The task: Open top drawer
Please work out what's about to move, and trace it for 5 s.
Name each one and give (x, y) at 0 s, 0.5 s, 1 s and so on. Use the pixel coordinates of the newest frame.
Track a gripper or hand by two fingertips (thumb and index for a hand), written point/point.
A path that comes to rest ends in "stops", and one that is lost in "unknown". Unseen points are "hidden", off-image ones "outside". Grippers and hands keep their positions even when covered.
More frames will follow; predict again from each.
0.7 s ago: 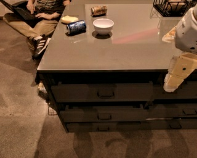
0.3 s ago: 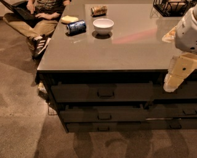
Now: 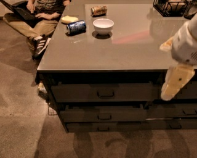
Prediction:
robot gripper: (160, 48)/(165, 99) (152, 68)/(156, 116) (147, 77)/(151, 123) (145, 81)/(147, 124) (141, 85)/(140, 123) (139, 83)/(139, 121) (137, 82)/(138, 118) (135, 80)/(137, 115) (133, 80)/(134, 112) (131, 81)/(130, 107) (130, 87)/(129, 105)
human hand on the left: (35, 10)/(33, 13) (35, 10)/(33, 12) (35, 10)/(33, 12) (35, 10)/(32, 12) (35, 10)/(31, 13) (33, 7)/(28, 9) (30, 4)/(25, 6) outside outside (20, 1)/(14, 3) (20, 1)/(15, 3)
human hand on the right: (39, 14)/(35, 16) (39, 14)/(35, 16) (39, 14)/(35, 16) (39, 14)/(35, 16) (39, 14)/(36, 16) (39, 9)/(35, 10) (38, 5)/(35, 4) outside outside outside outside

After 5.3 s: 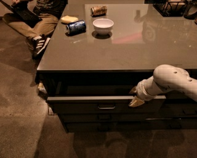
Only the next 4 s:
dark gray drawer: (105, 98) (105, 98) (105, 100) (106, 104) (106, 107) (107, 109) (107, 111) (107, 110) (107, 110)
robot gripper: (129, 93)/(129, 106) (129, 94)/(129, 107) (130, 98)/(130, 109) (132, 106)/(132, 118) (133, 111)/(133, 124) (134, 116)/(134, 129) (134, 120)/(135, 134) (134, 113)/(134, 136) (138, 101)/(139, 143)
human hand on the left: (20, 1)/(15, 4) (21, 2)/(16, 4) (24, 3)/(19, 5) (26, 3)/(17, 3) stops

